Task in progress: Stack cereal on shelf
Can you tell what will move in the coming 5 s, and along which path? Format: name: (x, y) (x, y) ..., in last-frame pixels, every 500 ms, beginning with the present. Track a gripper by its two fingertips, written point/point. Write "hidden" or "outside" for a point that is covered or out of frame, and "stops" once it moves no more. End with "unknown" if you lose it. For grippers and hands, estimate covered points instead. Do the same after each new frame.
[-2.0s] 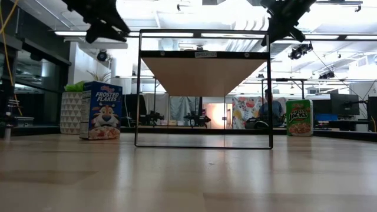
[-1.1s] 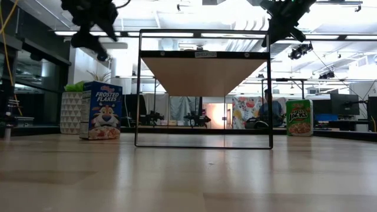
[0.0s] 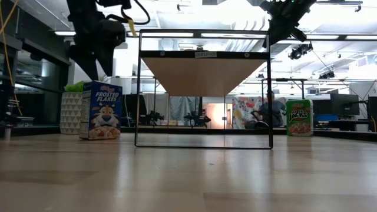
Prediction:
blue Frosted Flakes cereal box: (101, 111) (101, 111) (101, 111) (101, 111) (100, 106) (100, 93) (120, 46) (183, 23) (190, 38) (191, 43) (195, 55)
robot's left gripper: (97, 82)/(110, 77) (96, 95)/(108, 94) (94, 104)/(106, 105) (97, 107)/(110, 107) (99, 107)/(114, 107) (101, 104)/(109, 103) (122, 33)/(127, 26) (182, 23)/(186, 17) (190, 40)/(193, 38) (191, 45)/(194, 42) (189, 47)/(194, 44)

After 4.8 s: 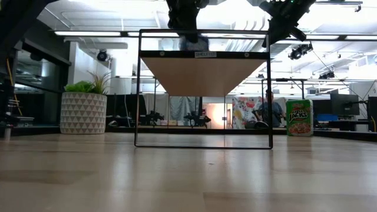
robot's left gripper: (190, 46)/(194, 43) (190, 31)/(196, 26) (179, 16)/(179, 16) (173, 56)/(173, 56) (179, 67)/(179, 67) (178, 69)/(178, 69) (180, 66)/(180, 66) (172, 57)/(172, 57) (182, 64)/(182, 64) (183, 63)/(183, 63) (187, 59)/(187, 59)
robot's right gripper: (263, 47)/(263, 47) (263, 47)/(263, 47) (256, 43)/(256, 43) (226, 42)/(226, 42) (210, 62)/(210, 62) (203, 61)/(203, 61) (205, 65)/(205, 65) (206, 66)/(206, 66) (205, 65)/(205, 65) stops

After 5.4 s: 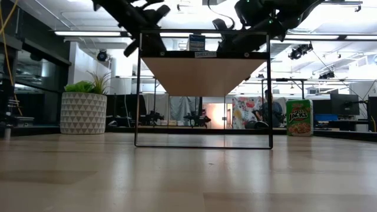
robot's left gripper: (168, 56)/(168, 56) (164, 59)/(164, 59) (165, 62)/(165, 62) (166, 61)/(166, 61) (178, 64)/(178, 64) (181, 65)/(181, 65) (158, 57)/(158, 57) (143, 50)/(143, 50) (144, 46)/(144, 46) stops
robot's right gripper: (206, 67)/(206, 67) (205, 66)/(205, 66) (204, 67)/(204, 67) (201, 71)/(201, 71) (201, 72)/(201, 72) (200, 72)/(200, 72) (237, 64)/(237, 64) (265, 59)/(268, 61) (279, 92)/(293, 91) (284, 105)/(297, 101) (287, 111)/(300, 107)

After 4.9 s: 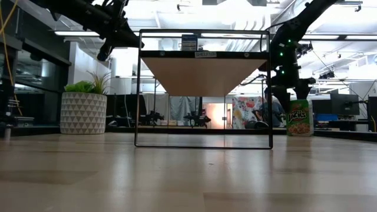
green Apple Jacks cereal box: (299, 118) (297, 114) (279, 57) (240, 4) (230, 11) (223, 23) (220, 27) (217, 28) (220, 35) stops
robot's right gripper: (286, 111)/(300, 107) (292, 106)/(299, 105) (281, 56)/(286, 62) outside (233, 6)/(236, 15) (226, 10)/(230, 19) (221, 15)/(225, 24) (220, 13)/(224, 22) (213, 8)/(221, 25) outside/(226, 5) (255, 31)/(256, 32)

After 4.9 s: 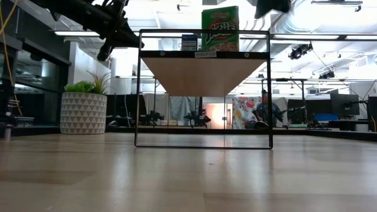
green Apple Jacks cereal box: (220, 34) (220, 34) (219, 32) (214, 31) (213, 31) (211, 31) (211, 29) (212, 29) stops
robot's left gripper: (144, 46)/(144, 46) (144, 46)/(144, 46) (144, 46)/(144, 46) (144, 46)/(144, 46) (144, 46)/(144, 46) (144, 47)/(144, 47) (144, 47)/(144, 47) (144, 47)/(144, 47) (144, 47)/(144, 47) (143, 47)/(143, 47) (145, 20)/(145, 20)
robot's right gripper: (255, 20)/(256, 21) (236, 49)/(236, 49) (235, 43)/(235, 43) (232, 32)/(232, 32) (236, 38)/(236, 38) (229, 36)/(229, 36) (226, 40)/(226, 40) (231, 35)/(231, 35) (225, 36)/(225, 36) (222, 35)/(222, 35) (229, 23)/(229, 23)

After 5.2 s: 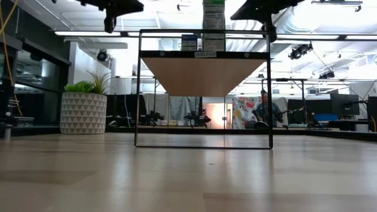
green Apple Jacks cereal box: hidden hidden hidden hidden hidden hidden hidden hidden (141, 2) (154, 9) (174, 22)
robot's left gripper: (143, 9)/(144, 7) (150, 1)/outside outside outside outside outside outside outside outside (159, 28)/(160, 22) (174, 29)/(174, 23)
robot's right gripper: (231, 19)/(231, 19) (231, 19)/(231, 19) (231, 19)/(231, 19) (233, 24)/(233, 24) (236, 31)/(236, 31) stops

